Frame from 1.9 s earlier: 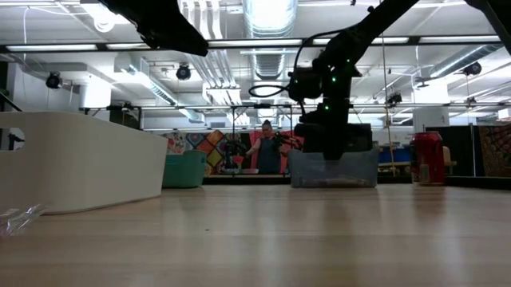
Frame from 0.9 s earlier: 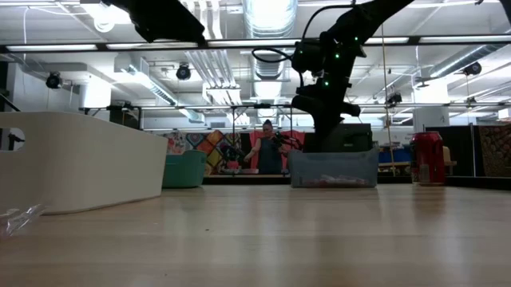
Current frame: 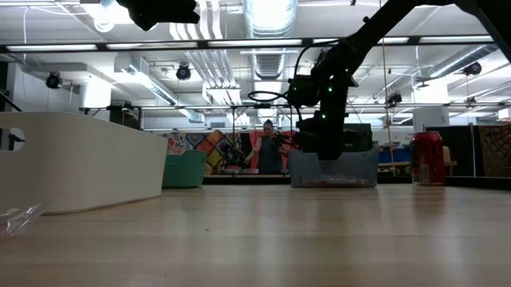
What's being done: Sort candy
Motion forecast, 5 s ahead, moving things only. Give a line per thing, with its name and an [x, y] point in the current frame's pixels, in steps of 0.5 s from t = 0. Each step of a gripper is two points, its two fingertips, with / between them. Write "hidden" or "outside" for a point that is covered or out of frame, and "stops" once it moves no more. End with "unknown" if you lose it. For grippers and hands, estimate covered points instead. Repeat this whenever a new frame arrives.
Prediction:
red candy in clear wrapper: [8, 222] [8, 222] [8, 222] [8, 222] [8, 222] [8, 222] [8, 222] [8, 222] [8, 220] [22, 183] [44, 122]
robot's left gripper: [197, 18]/[195, 8] [197, 19]/[194, 9] [197, 19]/[194, 9] [197, 19]/[194, 9] [181, 4]/outside [115, 41]/[99, 16] outside outside outside outside outside
robot's right gripper: [327, 170]/[327, 170] [328, 170]/[328, 170] [329, 173]/[329, 173] [322, 146]/[322, 146] [335, 79]/[335, 79] [363, 59]/[363, 60] [390, 51]/[390, 52] [432, 63]/[432, 64] stops

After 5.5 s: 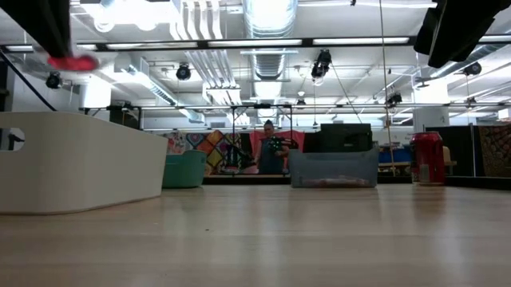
robot's left gripper: [61, 51]/[61, 51] [77, 139]/[77, 139] [96, 150]/[96, 150] [101, 158]/[101, 158] [101, 158]/[101, 158] [105, 154]/[95, 157] [125, 46]/[119, 43] outside [144, 32]/[144, 32] [120, 35]/[120, 35] [108, 43]/[108, 43]
robot's right gripper: [435, 64]/[435, 64] [435, 64]/[435, 65] [432, 64]/[432, 64] [428, 65]/[428, 65] [426, 62]/[425, 63] [426, 62]/[425, 63] [407, 59]/[407, 60] [360, 46]/[359, 46] [340, 57]/[340, 57] [374, 50]/[373, 50] [404, 51]/[404, 52]

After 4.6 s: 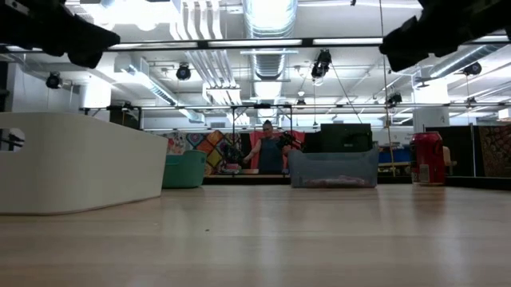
robot's left gripper: [118, 39]/[118, 39] [106, 42]/[106, 42] [112, 70]/[112, 70] [113, 72]/[113, 72] [116, 89]/[116, 89] [116, 97]/[116, 97] stops
robot's right gripper: [380, 48]/[379, 49] [408, 51]/[408, 51] [422, 51]/[421, 52] [428, 67]/[427, 67] [424, 79]/[423, 79] stops

